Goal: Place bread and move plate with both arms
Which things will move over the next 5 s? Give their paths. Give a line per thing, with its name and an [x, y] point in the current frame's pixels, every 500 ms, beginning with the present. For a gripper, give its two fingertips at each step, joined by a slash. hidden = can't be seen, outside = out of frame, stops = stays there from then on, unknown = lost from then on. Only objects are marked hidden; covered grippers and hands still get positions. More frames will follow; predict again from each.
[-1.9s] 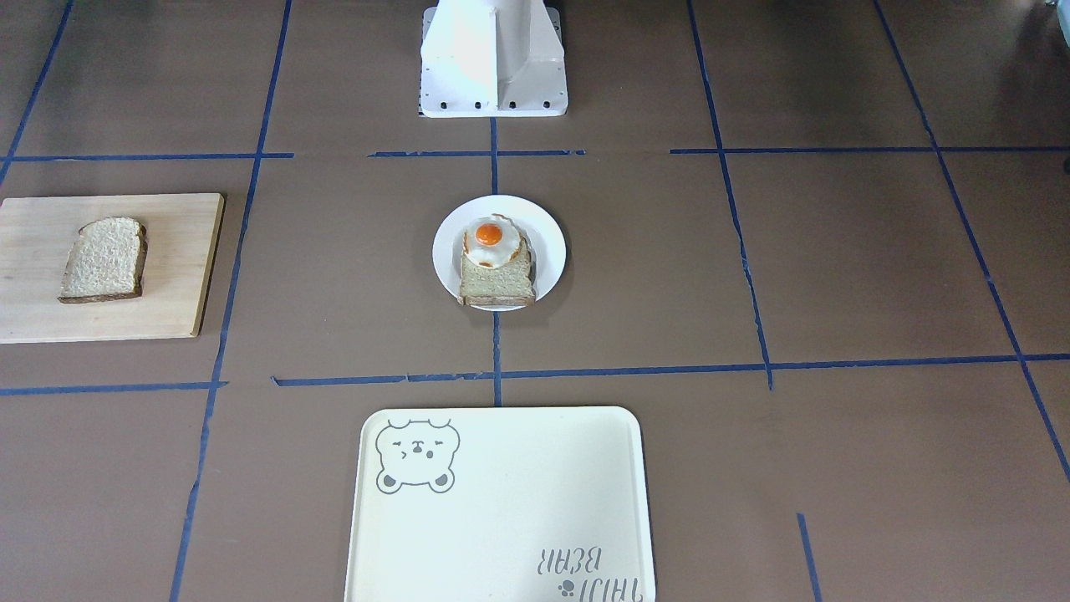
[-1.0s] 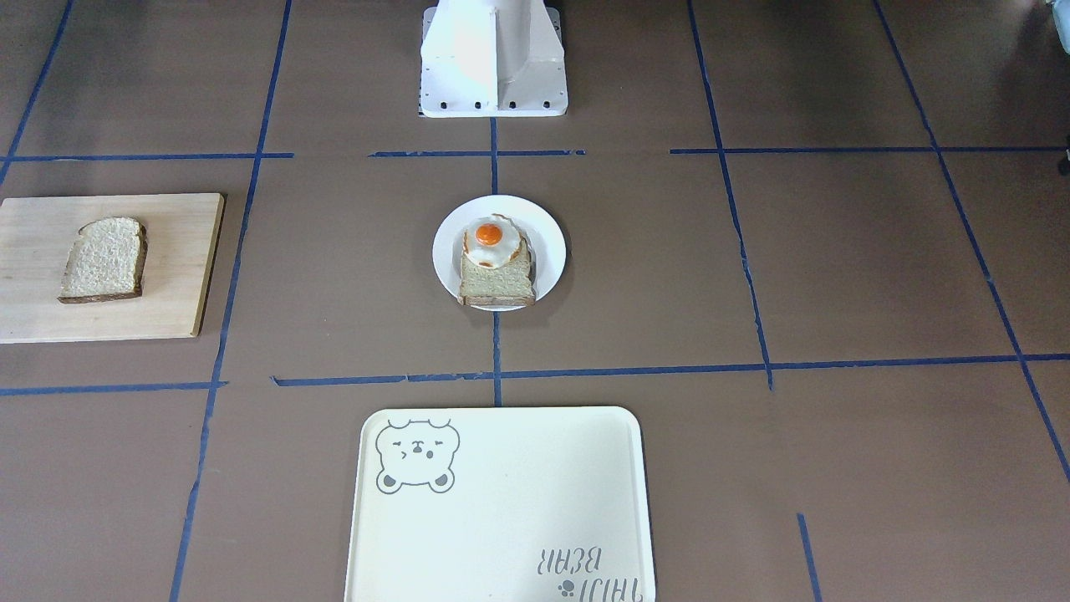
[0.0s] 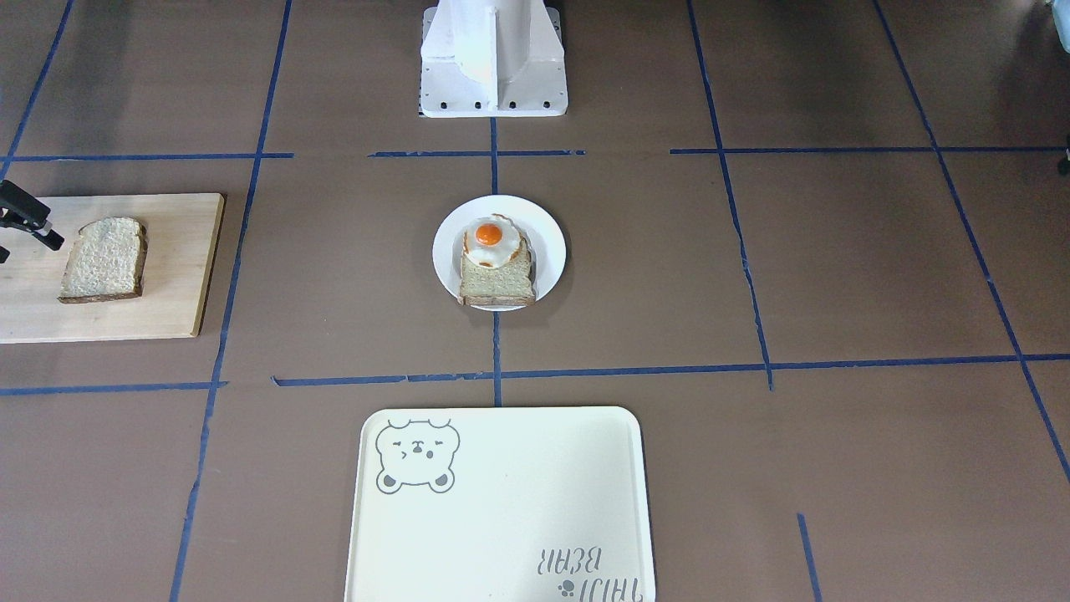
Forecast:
plain bread slice: [104, 259] [104, 259] [104, 259] [107, 259] [119, 253] [139, 241] [233, 263] [329, 261] [425, 257] [512, 254] [499, 255]
robot's right gripper: [75, 246]/[25, 258] [97, 240]/[51, 252] [101, 237]/[61, 247] [96, 242]/[79, 247] [93, 242]/[90, 243] [111, 223]/[109, 224] [190, 242]/[189, 243] [345, 256]/[343, 257] [462, 242]/[460, 242] [482, 230]/[480, 230] [467, 234]/[465, 234]

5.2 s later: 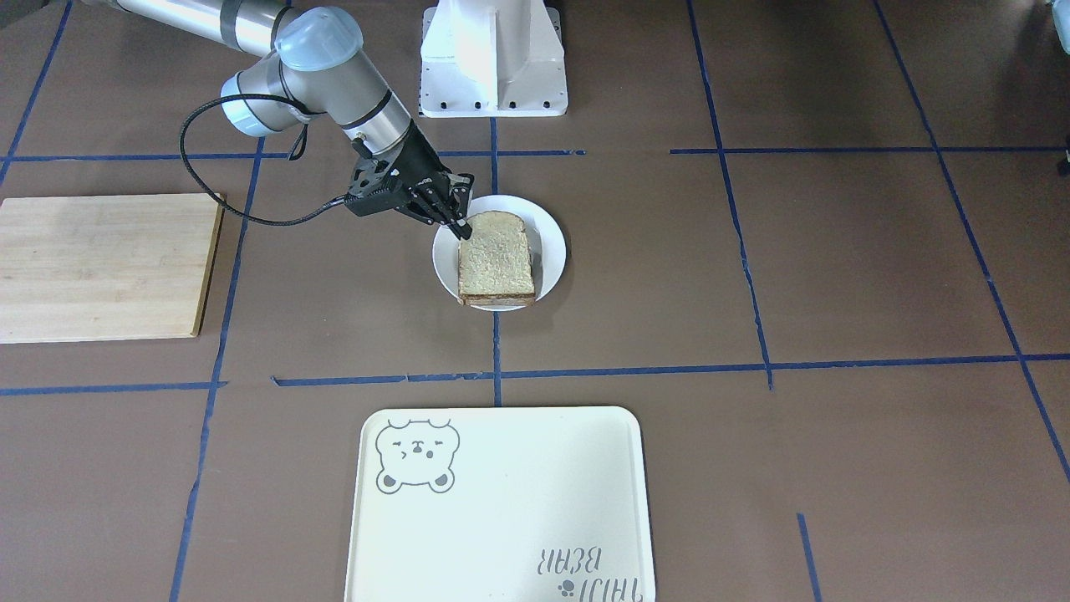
robot's left gripper: outside/[1067, 174] outside/[1067, 174] outside outside outside/[1049, 224] [957, 250]/[908, 223] [734, 254]/[692, 236] [598, 228]/[562, 212] [555, 230]/[526, 217] [540, 232]/[529, 228] [535, 232]/[532, 230]
robot's right gripper: [467, 233]/[465, 233] [468, 221]/[431, 225] [366, 246]/[303, 250] [121, 274]/[45, 292] outside outside stops

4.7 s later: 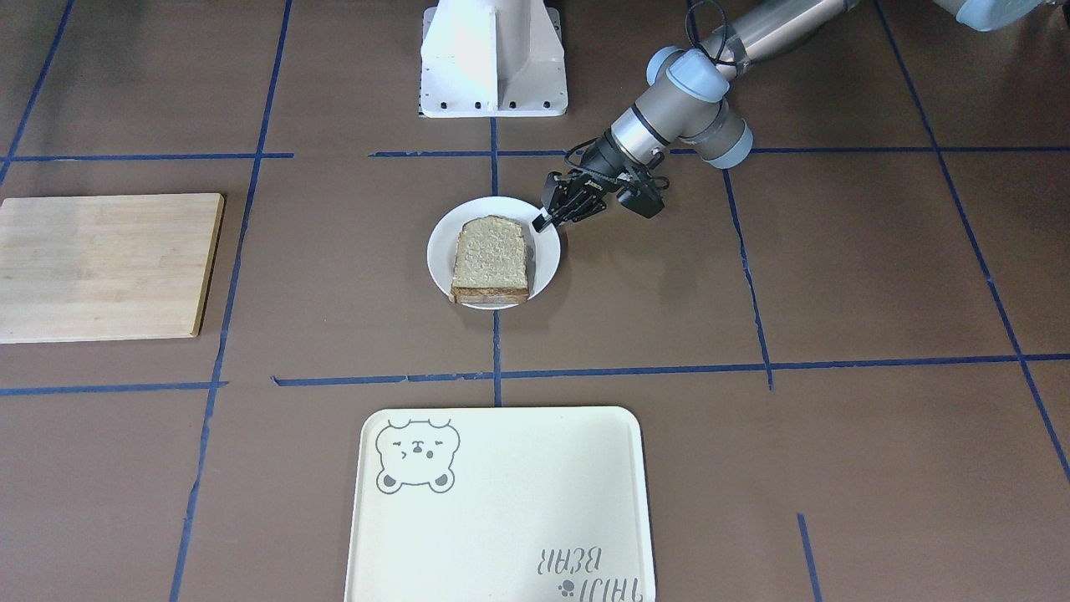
plain bread slice: [492, 254] [494, 293] [496, 331] [502, 377] [532, 479] [549, 540] stops
round white plate: [493, 252] [494, 284] [494, 315] [498, 355] [522, 457] [535, 519] stops
bread slice topped with fried egg: [490, 263] [492, 298] [495, 333] [500, 377] [527, 477] [542, 538] stops
robot's left gripper: [537, 232]/[532, 230] [534, 230]/[531, 229] [534, 237]/[533, 236] [535, 321]/[534, 321] [560, 446]/[560, 447] [552, 465]/[551, 470] [576, 411]/[562, 428] [716, 386]/[683, 395] [884, 400]/[828, 390] outside/[1022, 366] outside

